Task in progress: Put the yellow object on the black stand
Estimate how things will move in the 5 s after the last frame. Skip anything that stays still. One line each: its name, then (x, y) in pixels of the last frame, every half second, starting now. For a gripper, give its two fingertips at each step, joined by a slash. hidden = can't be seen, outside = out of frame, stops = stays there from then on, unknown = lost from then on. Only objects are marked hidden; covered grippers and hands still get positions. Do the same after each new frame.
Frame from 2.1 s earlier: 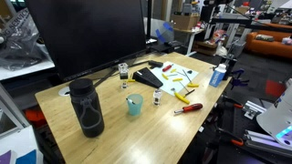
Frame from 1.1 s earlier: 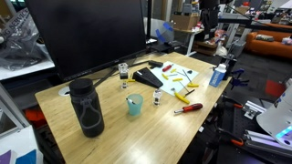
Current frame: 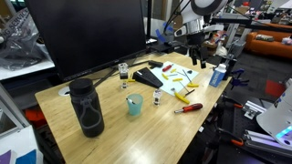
gripper: (195, 65)/(203, 68) (194, 66)/(203, 69) (186, 75)/(197, 80) (184, 77)/(196, 83) (178, 80)/(189, 86) (178, 87)/(190, 93) (179, 92)/(191, 98) (178, 92)/(191, 98) (180, 91)/(193, 97) (181, 91)/(193, 98) (180, 94)/(192, 102)

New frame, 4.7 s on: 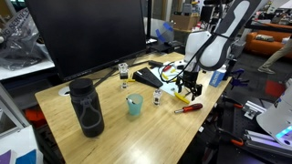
large yellow T-handle hex key: (184, 97) (183, 96) (182, 95) (181, 95) (179, 95) (177, 94) (171, 84) (163, 70) (159, 60) (156, 54) (150, 50)
gripper: (180, 92)/(192, 99) (180, 95)/(192, 102) (179, 95)/(190, 102) (179, 95)/(187, 100) (179, 96)/(186, 100) (174, 96)/(183, 101) (168, 87)/(175, 93) (160, 69)/(166, 76) (154, 53)/(158, 60) (154, 54)/(158, 60) (147, 48)/(150, 53)

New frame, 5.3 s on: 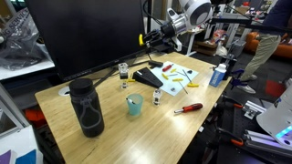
large yellow T-handle hex key: (144, 46) (142, 50) (141, 51) (142, 51) (142, 51) (140, 55) (141, 57) (141, 59) (141, 58) (140, 58) (140, 61)
gripper: (142, 43)/(143, 48) (140, 48)/(141, 51) (140, 47)/(141, 50) (141, 48)/(142, 51) (142, 48)/(143, 50) (139, 52)/(140, 53) (141, 54)/(142, 55) (140, 55)/(141, 57) (140, 55)/(140, 56) (139, 54)/(139, 55) (139, 57)/(140, 59)

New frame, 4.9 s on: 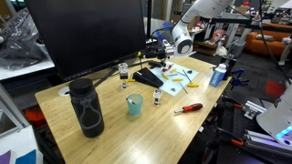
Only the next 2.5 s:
gripper: (139, 57)/(140, 59) (139, 58)/(140, 59) (141, 58)/(142, 59) (144, 58)/(145, 59) (151, 56)/(151, 55) (155, 65)/(155, 63)

